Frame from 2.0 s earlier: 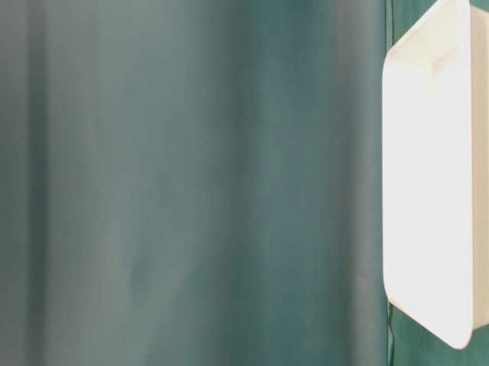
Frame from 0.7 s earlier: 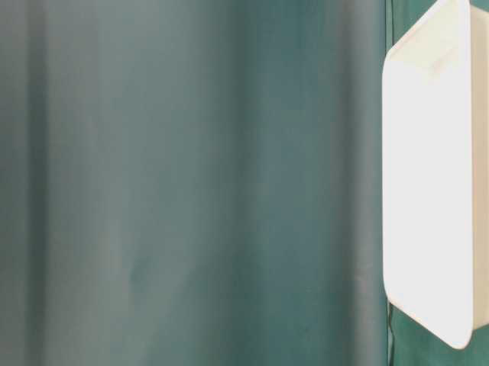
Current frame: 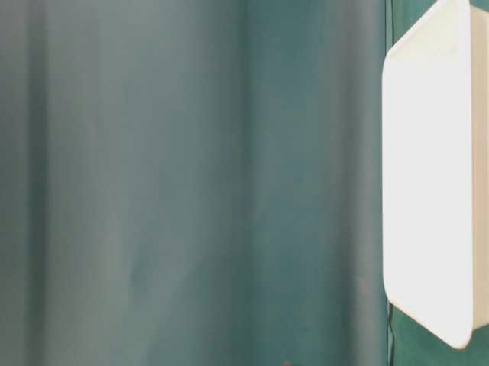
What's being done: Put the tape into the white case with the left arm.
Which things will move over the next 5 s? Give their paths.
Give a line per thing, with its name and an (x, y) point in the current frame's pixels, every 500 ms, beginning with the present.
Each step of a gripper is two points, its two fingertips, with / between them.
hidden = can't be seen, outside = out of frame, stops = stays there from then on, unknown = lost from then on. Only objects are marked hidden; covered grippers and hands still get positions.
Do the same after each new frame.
robot's left gripper: outside (354, 331)/outside (366, 326)/outside (400, 359)/outside (428, 353)/outside outside outside outside outside outside (460, 353)/outside

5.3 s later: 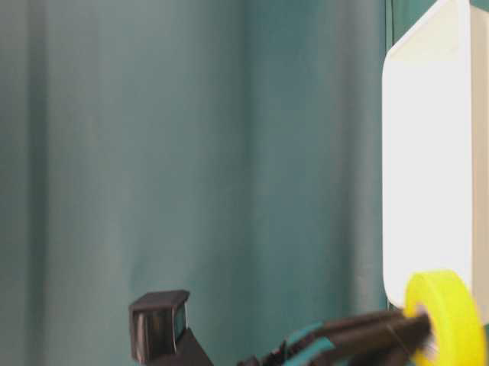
yellow tape roll: (445, 329) (394, 290) (393, 269) (399, 255) (433, 253) stops
robot's left gripper: (414, 313)/(423, 320) (371, 287)/(377, 286) (374, 270)/(380, 266) (379, 259)/(385, 255) (370, 264)/(393, 246) (360, 267)/(382, 251) (344, 292)/(369, 290) (349, 335)/(379, 358) outside outside outside

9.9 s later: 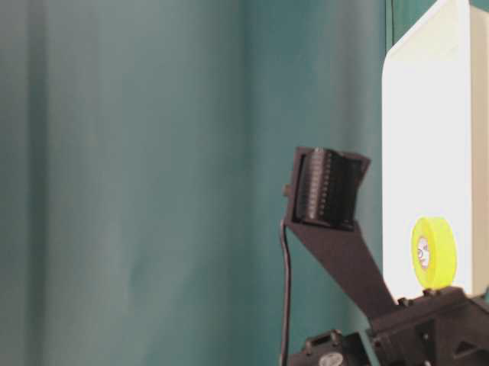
teal tape roll: hidden hidden hidden hidden (422, 277) (412, 268) (433, 260) (465, 252) stops
robot's left gripper: outside outside outside (485, 307)/outside (401, 274)/(407, 271) (394, 263)/(401, 260) (405, 272)/(417, 266) (404, 278)/(429, 267) (373, 312)/(396, 313) outside outside

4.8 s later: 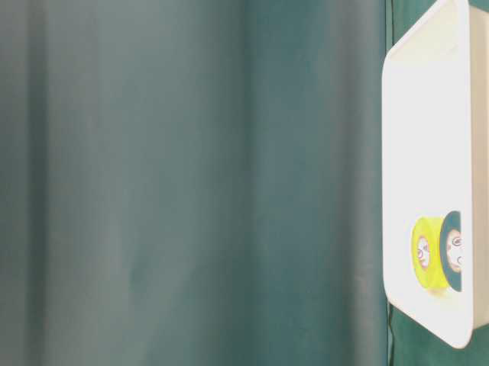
robot's left gripper: outside outside outside outside outside (422, 323)/outside (433, 199)/(478, 207) (450, 122)/outside (472, 69)/outside (487, 59)/outside outside

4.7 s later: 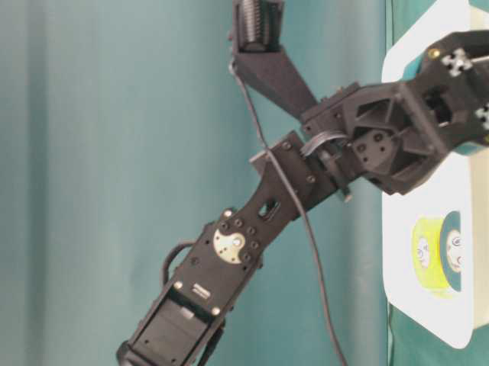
black tape roll: hidden hidden hidden hidden (455, 44) (415, 98) (390, 143) (386, 161) (406, 166) (436, 164) (436, 164)
robot's left gripper: outside outside outside outside (426, 41)/(438, 32) (386, 103)/(394, 97) (378, 155)/(384, 149) (370, 171)/(375, 164) (368, 177)/(384, 161) (346, 202)/(363, 184) (316, 270)/(330, 262)

